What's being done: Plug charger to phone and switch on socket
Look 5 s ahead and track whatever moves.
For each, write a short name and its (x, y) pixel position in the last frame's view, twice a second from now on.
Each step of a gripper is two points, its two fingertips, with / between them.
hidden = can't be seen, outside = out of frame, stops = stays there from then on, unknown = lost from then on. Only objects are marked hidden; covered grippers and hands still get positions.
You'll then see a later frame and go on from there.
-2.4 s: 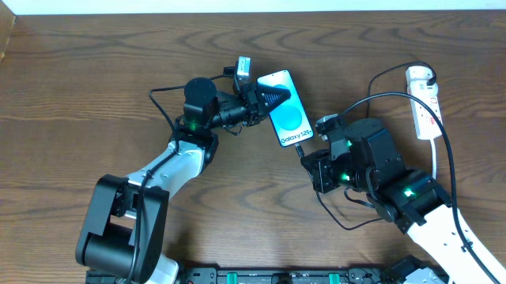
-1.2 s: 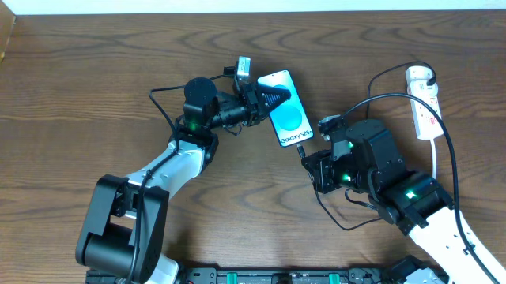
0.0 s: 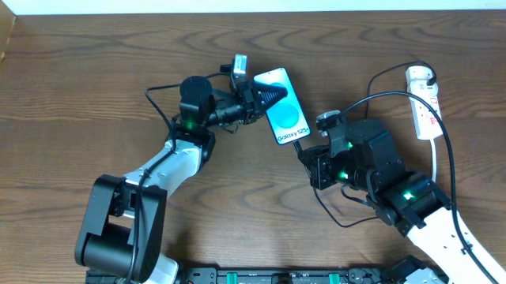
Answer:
Galaxy smartphone: (282, 106) (287, 109) (293, 115) (293, 109) (293, 105) (294, 107) (303, 114) (311, 113) (315, 109) (308, 121) (302, 126)
robot's left gripper: (287, 92)/(287, 91) (288, 87)/(288, 87) (304, 111)/(304, 111) (302, 99)/(302, 99) (300, 96)/(301, 96) (301, 97)/(302, 97) (311, 110)/(311, 110) (325, 99)/(325, 98) (321, 106)/(322, 105) (314, 117)/(315, 117) (304, 124)/(311, 121)
robot's right gripper: (301, 153)/(301, 153) (296, 145)/(296, 145) (304, 160)/(327, 146) (309, 178)/(342, 159) (306, 156)/(313, 153) (301, 154)/(301, 154) (310, 175)/(337, 161) (344, 179)/(384, 161) (346, 178)/(386, 162) (345, 182)/(387, 165) (346, 187)/(387, 172)

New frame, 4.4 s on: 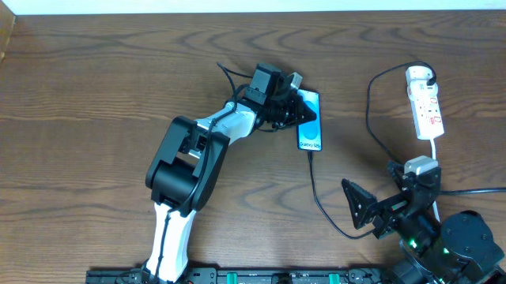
Galaxy smartphone: (309, 120) (303, 125) (300, 128) stops
robot's left gripper: (315, 117)/(316, 116) (307, 122)/(311, 121) (299, 125)/(311, 121) (289, 123)/(308, 116) (280, 117)/(302, 110) (249, 109)/(278, 100) (180, 127)/(211, 113) (133, 154)/(172, 135) (123, 203)/(164, 188) (129, 226)/(169, 213) (128, 229)/(168, 215)
robot's right gripper: (346, 180)/(387, 164) (346, 187)/(387, 171) (346, 189)/(387, 175) (347, 194)/(387, 182) (348, 192)/(389, 180) (349, 186)/(390, 177) (336, 173)/(375, 167) (334, 151)/(373, 155) (386, 143)/(400, 151) (428, 124)/(428, 124) (449, 110)/(449, 110)

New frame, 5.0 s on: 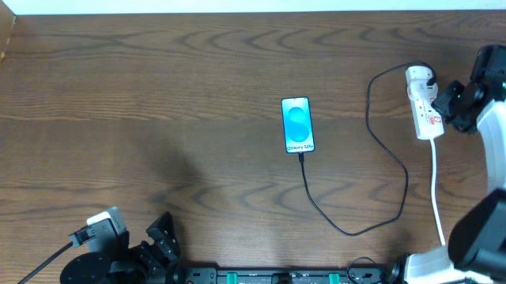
robot's left gripper: (128, 229)/(168, 215) (126, 236)/(166, 223) (125, 240)/(165, 228) stops
robot's right gripper: (449, 110)/(449, 110) (451, 111)/(451, 111) (451, 111)/(451, 111) (444, 101)/(444, 101) (443, 97)/(443, 97) (442, 96)/(442, 96) (437, 99)/(437, 99) (437, 97)/(437, 97) (434, 98)/(434, 98) stops

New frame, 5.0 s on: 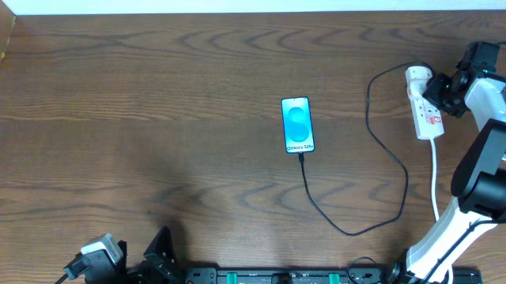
robot's right gripper: (431, 100)/(431, 100) (434, 96)/(434, 96) (407, 102)/(407, 102) (421, 109)/(421, 109) (450, 72)/(478, 93) (455, 97)/(455, 97) (439, 101)/(439, 101) (436, 97)/(436, 97) (434, 98)/(434, 98) (433, 99)/(433, 99) (452, 101)/(452, 101)

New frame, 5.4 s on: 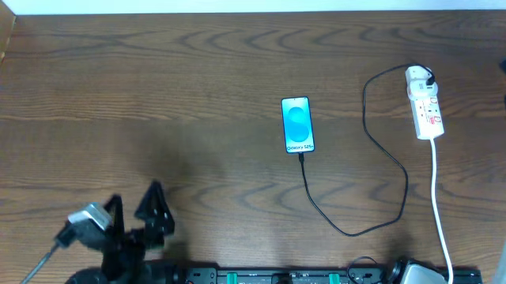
robot's left gripper: (119, 194)/(156, 183) (121, 139)/(155, 128) (147, 131)/(178, 119) (140, 165)/(176, 160) (142, 172)/(180, 169) (134, 177)/(172, 170) (136, 164)/(174, 158) (139, 164)/(177, 158) (133, 165)/(171, 157) stops
robot's right gripper: outside outside outside outside outside outside outside outside outside outside (445, 205)/outside

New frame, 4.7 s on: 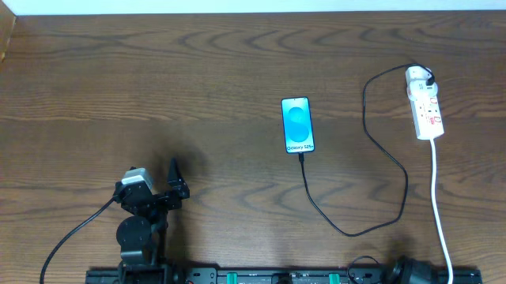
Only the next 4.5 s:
robot's right gripper: outside (443, 175)/(496, 167) (456, 158)/(500, 165) (440, 155)/(480, 162) (419, 151)/(455, 158) (403, 148)/(436, 154) (399, 149)/(431, 156) (393, 153)/(427, 162) stops

